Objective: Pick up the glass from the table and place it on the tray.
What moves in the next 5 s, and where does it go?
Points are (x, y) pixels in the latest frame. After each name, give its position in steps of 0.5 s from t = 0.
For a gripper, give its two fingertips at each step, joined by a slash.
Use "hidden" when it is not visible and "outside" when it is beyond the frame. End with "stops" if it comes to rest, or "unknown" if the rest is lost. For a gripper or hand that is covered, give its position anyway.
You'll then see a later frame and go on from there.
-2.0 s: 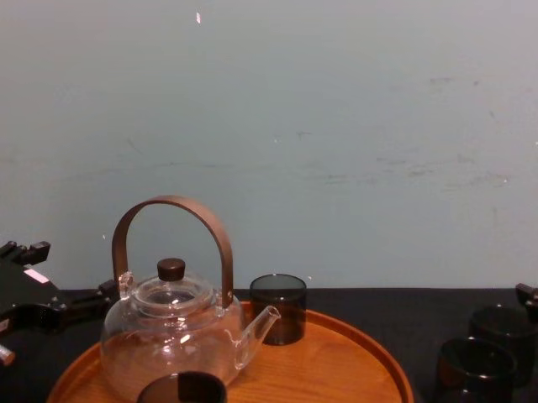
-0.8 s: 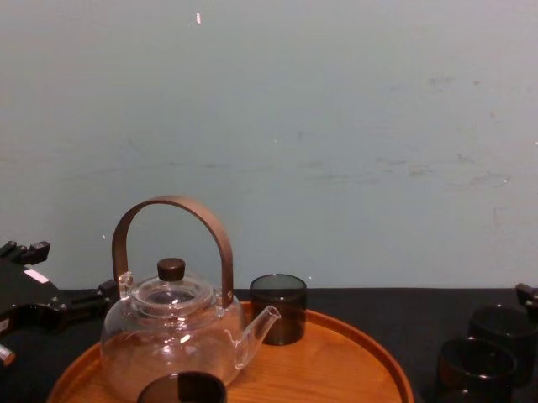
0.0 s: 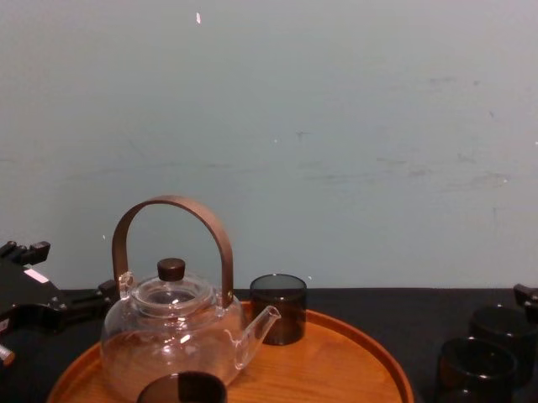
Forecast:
right gripper: (519, 294)/(536, 264) (514, 299)/(536, 268) (503, 320)/(536, 286) (492, 351)/(536, 315) (487, 374)/(536, 336) (482, 383)/(536, 344) (474, 381)/(530, 345) (466, 385)/(521, 351) (454, 393)/(512, 359) (446, 393)/(502, 359) (438, 393)/(492, 359)

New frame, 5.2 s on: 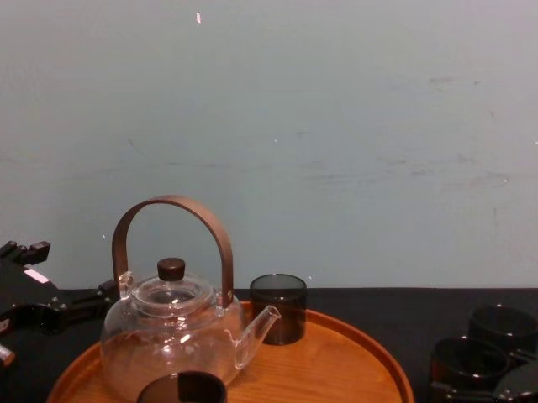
smoky gray glass cup: (468, 379) (468, 379) (468, 379) (468, 379) (468, 371) (456, 351) (416, 342) (368, 356) (337, 372) (322, 384) (316, 392)
right gripper: (435, 393)/(488, 359) (434, 393)/(485, 360) (434, 393)/(485, 360) (434, 392)/(485, 359) (434, 383)/(485, 351) (423, 362)/(473, 330) (382, 351)/(429, 319) (332, 370)/(381, 333) (301, 390)/(352, 349) (286, 401)/(337, 361) (279, 401)/(333, 365)

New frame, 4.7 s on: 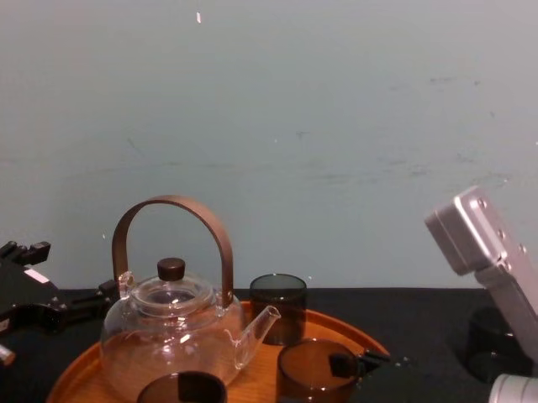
smoky gray glass cup: (318, 388) (314, 394) (311, 401) stops
right gripper: (282, 401)/(333, 364) (277, 401)/(333, 366) (273, 401)/(334, 367) (336, 369)/(394, 334) (398, 335)/(455, 300) (460, 313)/(510, 279) (506, 336)/(536, 301) outside outside (517, 341)/(536, 309) (507, 338)/(536, 309)

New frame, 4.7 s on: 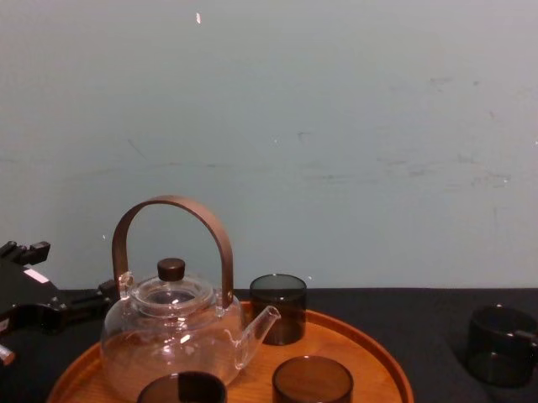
smoky gray glass cup: (503, 346) (503, 346) (503, 346) (501, 346) (498, 346) (495, 345) (493, 345) (492, 344) (486, 328) (463, 303) (423, 296)
right gripper: (517, 341)/(536, 309) (500, 336)/(536, 309) (487, 334)/(536, 310) (481, 335)/(533, 313) (476, 336)/(529, 315) (474, 335)/(526, 314) (476, 334)/(523, 314) (476, 333)/(522, 313) (471, 315)/(518, 295) (448, 294)/(494, 268) (406, 284)/(453, 260)

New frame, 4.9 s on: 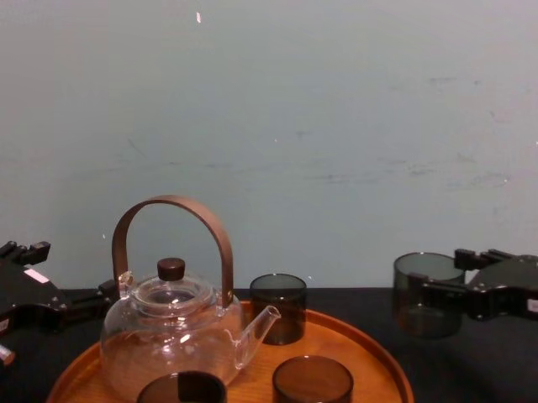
smoky gray glass cup: (429, 295) (402, 301) (375, 307) (349, 313) (346, 323) (343, 334) (342, 344) (341, 349) (344, 355) stops
right gripper: (412, 283)/(459, 259) (385, 289)/(432, 264) (358, 296)/(404, 270) (330, 302)/(377, 275) (326, 311)/(372, 283) (323, 323)/(369, 294) (321, 333)/(367, 304) (320, 338)/(366, 308) (320, 339)/(368, 309) (323, 341)/(374, 308) (335, 320)/(385, 288)

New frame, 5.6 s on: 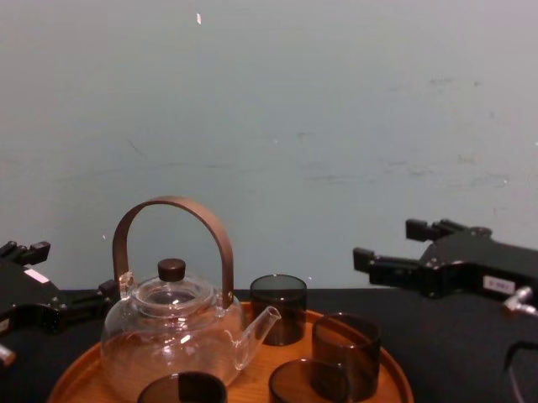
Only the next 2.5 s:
right gripper: (358, 259)/(410, 229) (438, 237)/(493, 207) (513, 264)/(536, 234) (504, 277)/(536, 246) (494, 289)/(536, 258) (485, 302)/(536, 270)

